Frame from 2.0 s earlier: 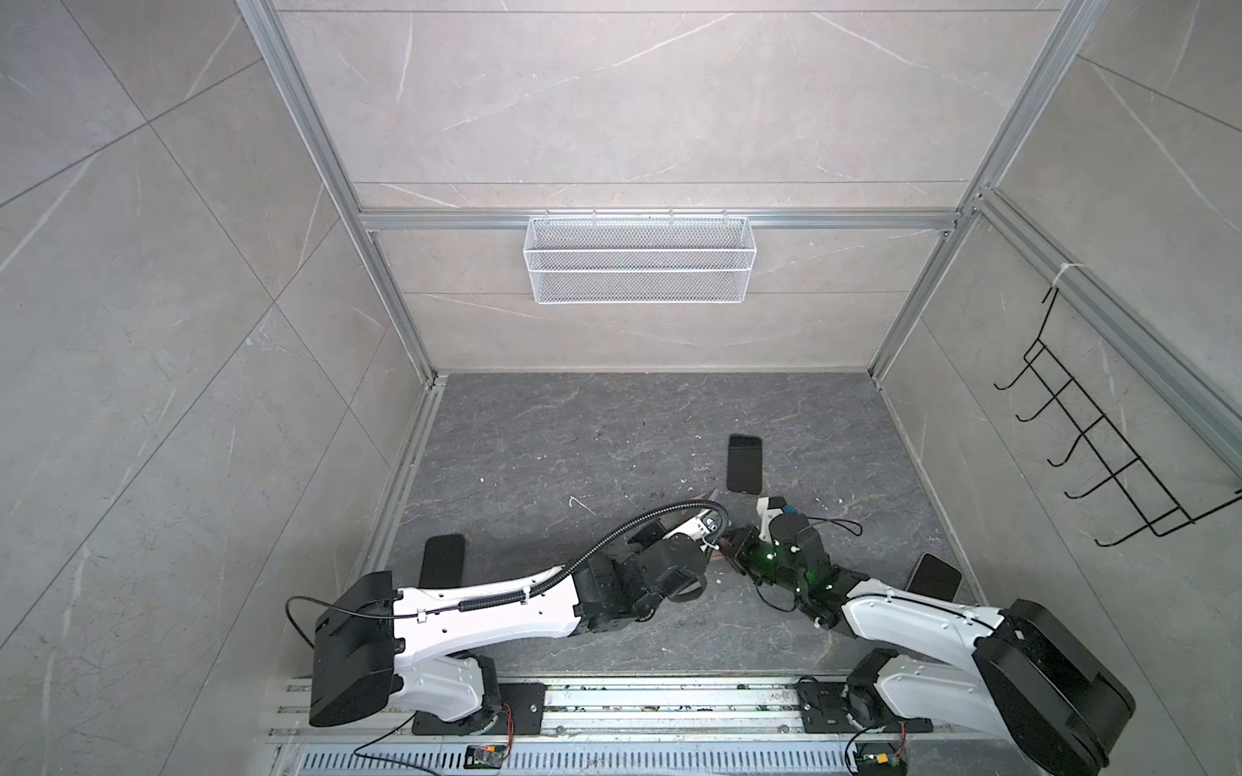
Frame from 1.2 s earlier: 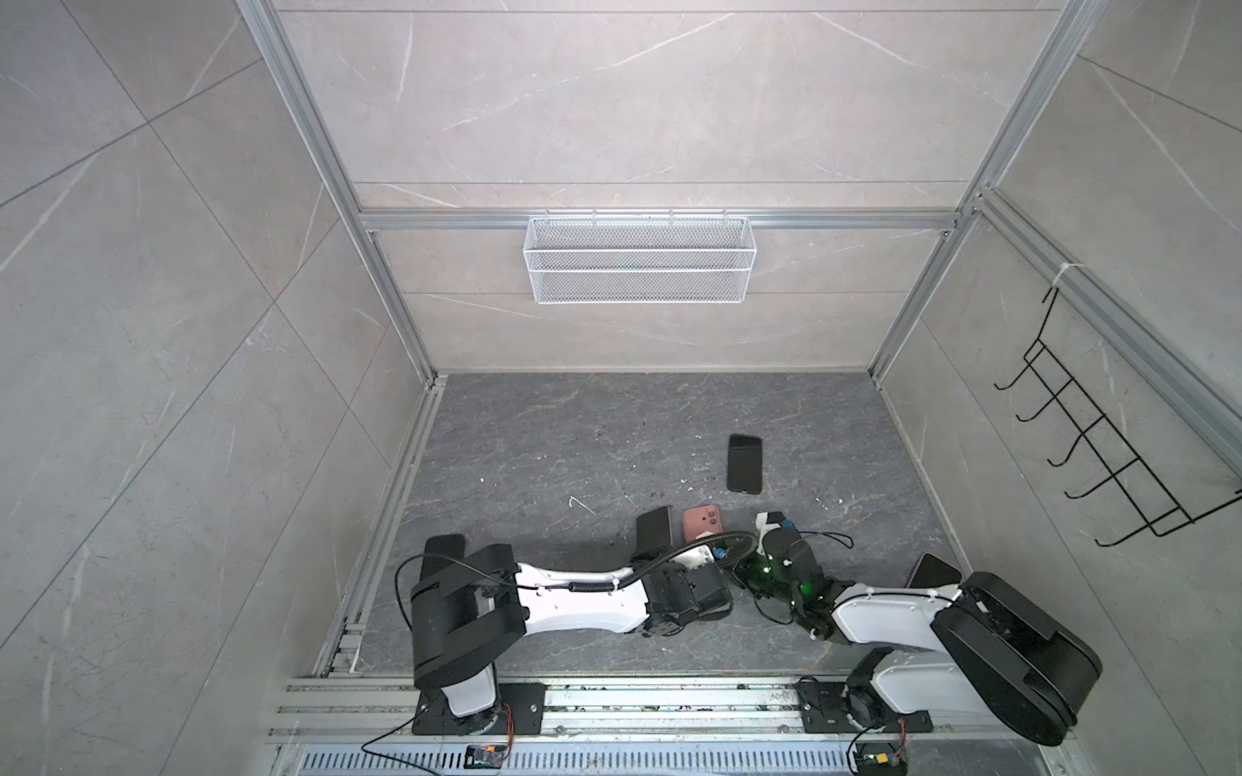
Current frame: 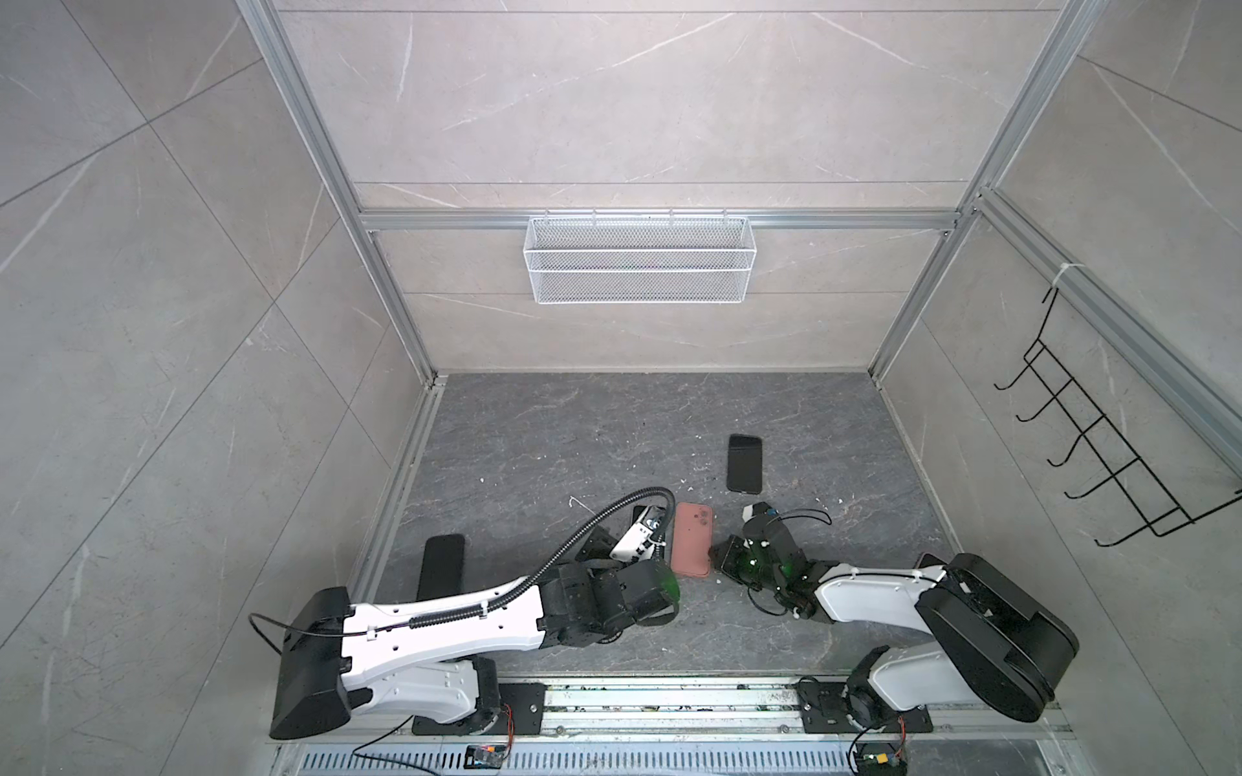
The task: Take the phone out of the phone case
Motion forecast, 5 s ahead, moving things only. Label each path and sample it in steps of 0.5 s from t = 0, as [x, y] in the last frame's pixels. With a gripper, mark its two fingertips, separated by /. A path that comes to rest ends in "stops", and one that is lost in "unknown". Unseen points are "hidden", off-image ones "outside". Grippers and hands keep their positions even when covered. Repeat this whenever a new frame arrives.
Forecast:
black phone: [646, 537] [635, 533] [600, 526] [553, 521] [534, 520] stops
pink phone case: [693, 539] [673, 532] [633, 530] [583, 522] [565, 520] stops
robot's left gripper: [607, 532]/[647, 558] [575, 528]/[622, 547] [555, 538]/[602, 552] [532, 550]/[579, 557] [523, 548]/[571, 551] [601, 524]/[656, 550] [610, 486]/[663, 505] [600, 499]/[652, 518] [600, 504]/[651, 522] [604, 507]/[655, 525] [615, 512]/[665, 530]
robot's right gripper: [710, 552]/[712, 554] [690, 547]/[691, 547] [649, 545]/[650, 545] [591, 531]/[592, 531] [581, 535]/[608, 524] [730, 457]/[780, 463] [732, 475]/[778, 479] [724, 468]/[768, 470] stops

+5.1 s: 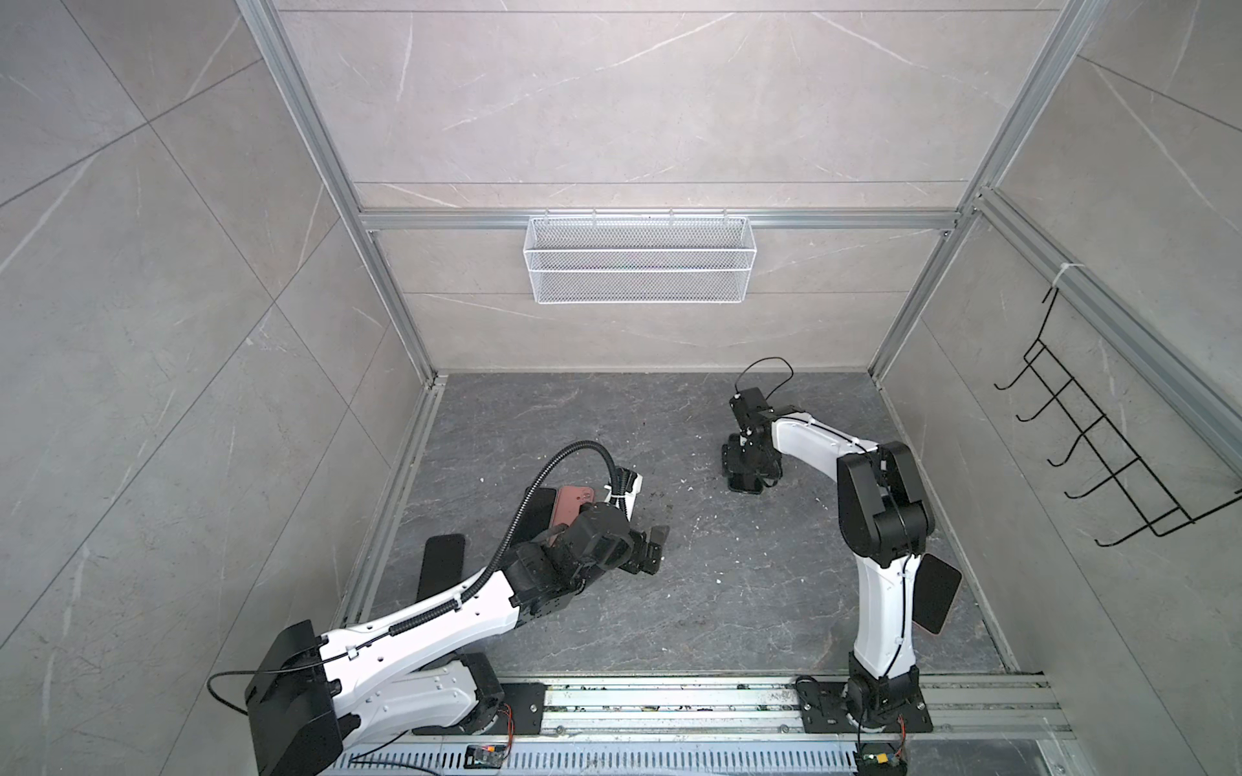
black phone: [745, 464] [745, 465] [744, 473] [735, 489] [705, 507] [691, 516] [683, 521] [680, 520] [672, 504] [663, 484] [654, 464]
black phone case: [745, 464] [745, 465] [744, 473] [735, 489] [705, 507] [691, 516] [683, 521] [680, 520] [672, 504] [663, 484] [654, 464]
robot's left gripper: [617, 512]/[666, 530] [619, 511]/[668, 528] [629, 511]/[678, 523] [637, 507]/[680, 503] [651, 508]/[685, 496] [656, 514]/[684, 497] [668, 505]/[678, 498] [669, 500]/[672, 498] [621, 457]/[623, 454] [623, 450]/[623, 448] [630, 452]/[630, 450]
robot's right gripper: [728, 473]/[761, 474] [730, 476]/[761, 478] [730, 484]/[762, 486] [722, 502]/[754, 506] [689, 523]/[719, 522] [679, 534]/[708, 532] [672, 540]/[699, 537] [672, 541]/[699, 539] [678, 514]/[697, 518] [665, 507]/[674, 511] [664, 505]/[668, 507]

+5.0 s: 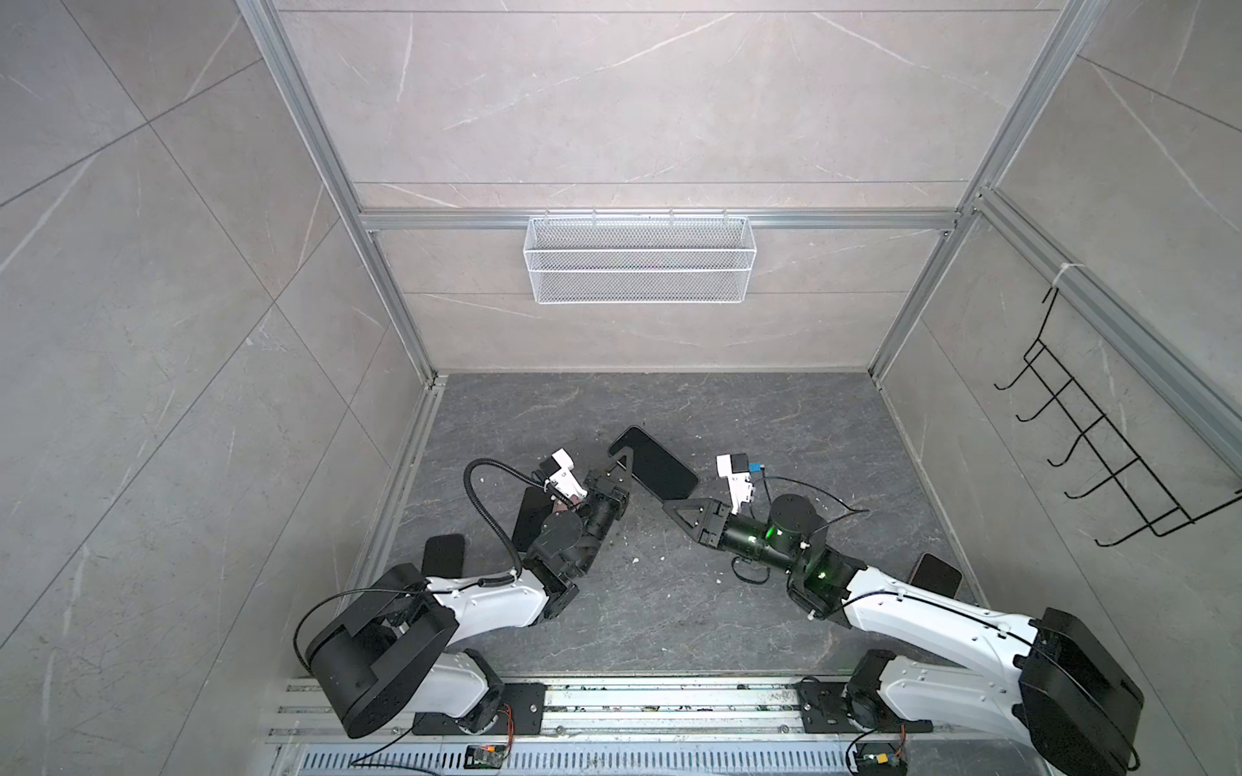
robot's right gripper: [664, 505]/[668, 507] [664, 502]/[666, 503] [657, 509]/[660, 508] [675, 528]/[705, 512] [676, 545]/[704, 513] [659, 561]/[679, 526] [656, 544]/[672, 518] [655, 535]/[664, 517] [653, 534]/[659, 521] stops

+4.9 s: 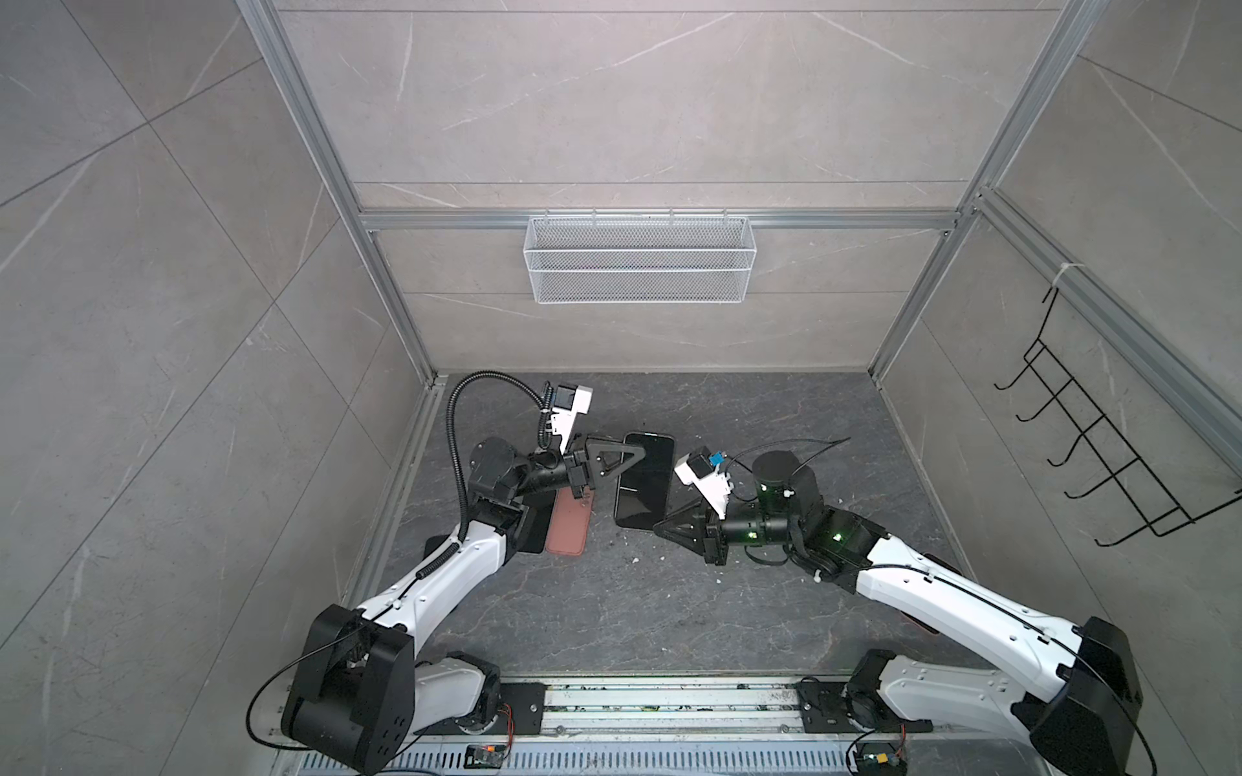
black phone: [644, 481] [650, 475] [656, 467] [660, 461] [660, 459] [660, 456] [660, 451] [660, 449] [666, 457] [677, 477] [694, 513]
black phone case: [644, 481] [650, 475] [656, 467] [660, 461] [660, 459] [660, 456] [660, 451] [660, 449] [666, 457] [677, 477] [695, 513]
robot's left gripper: [644, 450]/[644, 452] [653, 440]/[653, 440] [656, 432]/[656, 430] [656, 428]/[656, 426] [656, 426]/[656, 423] [656, 425]/[656, 422] [655, 423]/[655, 421] [654, 417]/[653, 415] [657, 424]/[657, 422] [671, 449]/[672, 441] [655, 492]/[674, 479]
robot's right gripper: [655, 530]/[657, 526] [660, 525]/[661, 520] [674, 519]/[676, 515] [686, 520]/[698, 503] [673, 523]/[683, 509] [676, 509]/[685, 497] [675, 504]/[684, 493] [673, 498]/[683, 490] [677, 495]/[685, 488] [683, 502]/[684, 502] [702, 535]/[704, 535]

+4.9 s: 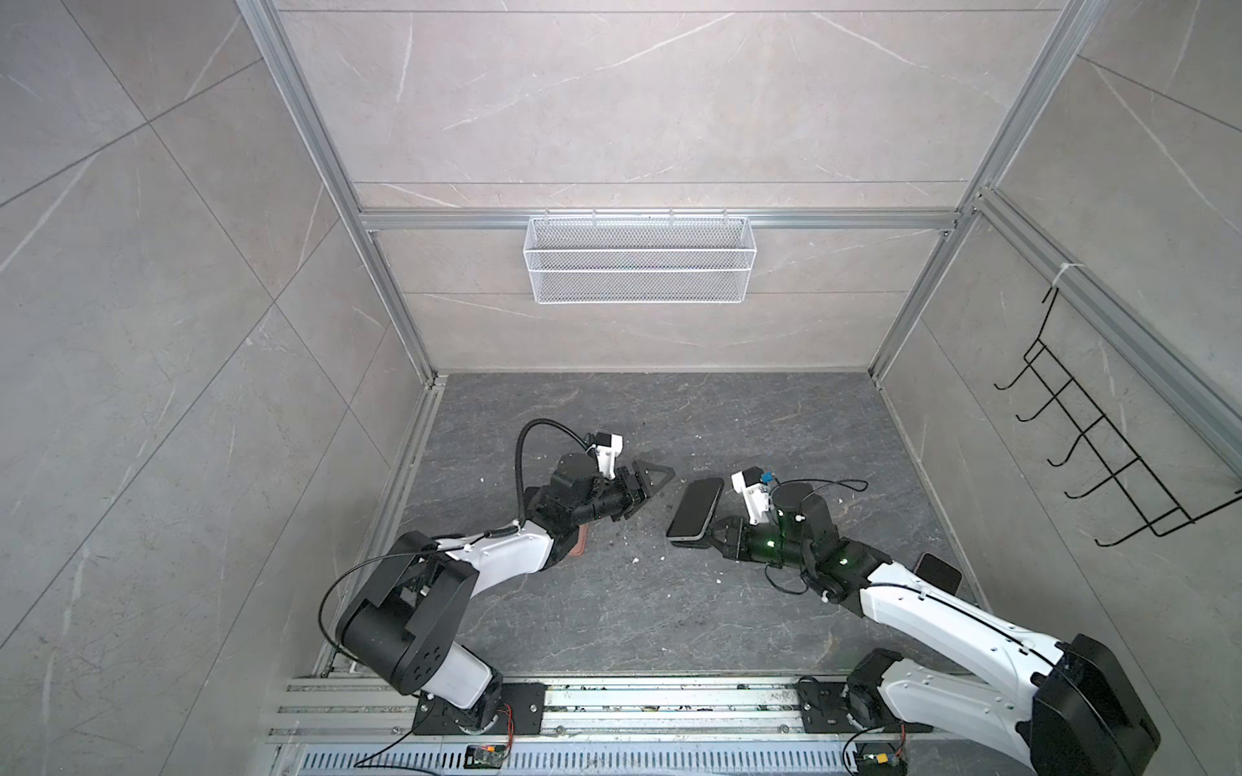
black phone: [695, 510] [690, 533] [679, 546] [659, 542] [638, 533] [628, 523] [627, 518] stops
black phone case: [695, 510] [694, 532] [695, 544] [700, 543] [705, 543] [705, 544] [702, 537] [697, 531] [693, 530] [687, 528] [674, 520]
robot's left gripper: [658, 490]/[674, 474] [678, 538]/[707, 554] [677, 546]/[702, 569] [688, 555]/[691, 559] [645, 534]/[648, 537] [619, 545]/[622, 548] [625, 536]/[627, 539] [621, 533]/[623, 536] [620, 540]/[630, 551] [614, 524]/[641, 541] [563, 503]/[611, 514]
robot's right gripper: [701, 531]/[702, 531] [705, 549]/[706, 549] [705, 556]/[706, 557] [704, 560]/[705, 560] [714, 568]/[715, 568] [708, 565]/[709, 566] [699, 559]/[700, 559] [693, 551]/[694, 552] [693, 553]/[694, 553] [694, 552]/[695, 552] [684, 542]/[685, 542]

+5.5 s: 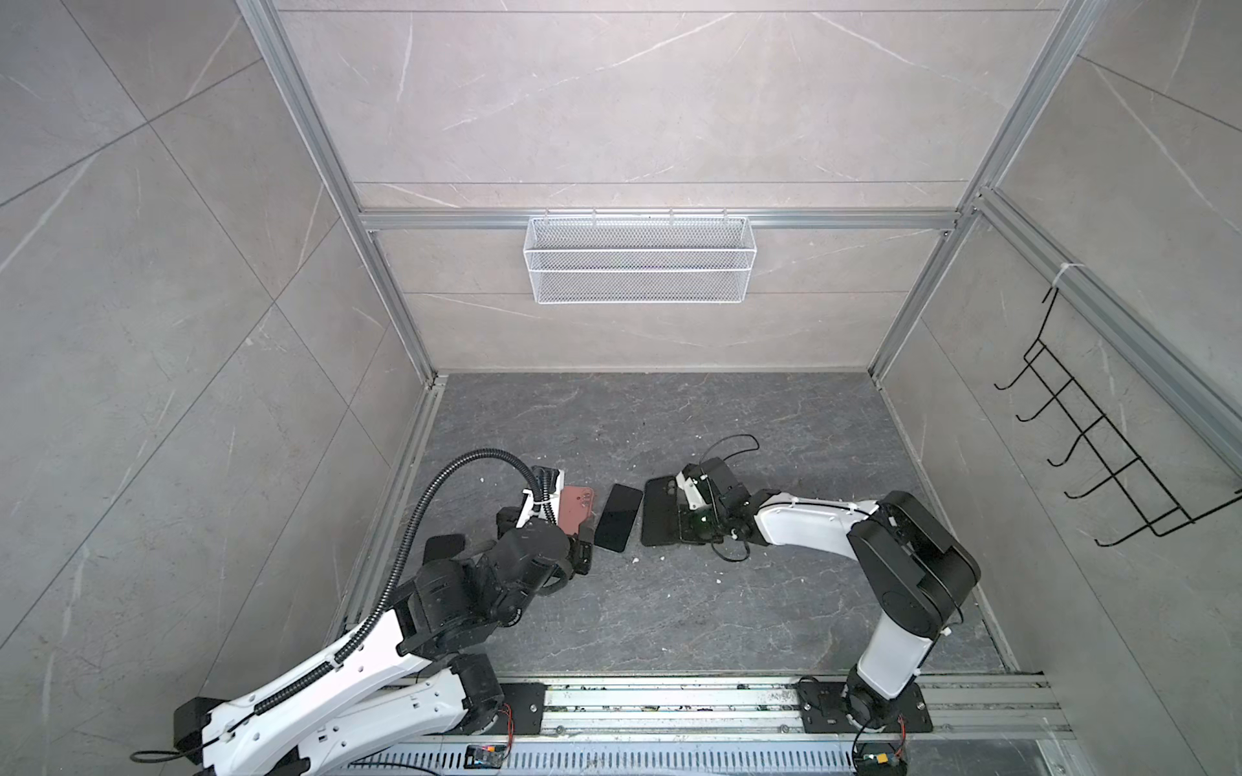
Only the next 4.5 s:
black phone: [617, 516] [609, 514] [609, 514] [599, 514] [588, 514] stops
black phone case: [660, 510] [648, 514] [648, 517] [635, 518] [623, 519] stops
robot's left gripper: [538, 509]/[592, 520] [540, 514]/[594, 525] [542, 521]/[595, 531] [554, 525]/[605, 535] [559, 528]/[611, 538] [571, 530]/[622, 540] [598, 531]/[647, 543] [610, 532]/[658, 545] stops
robot's right gripper: [668, 533]/[669, 533] [656, 537]/[657, 537] [658, 538]/[659, 538] [644, 540]/[645, 540] [617, 540]/[639, 537] [665, 522]/[710, 517] [778, 480]/[830, 495] [868, 522]/[913, 560] [917, 555]/[952, 605] [922, 566]/[953, 618]

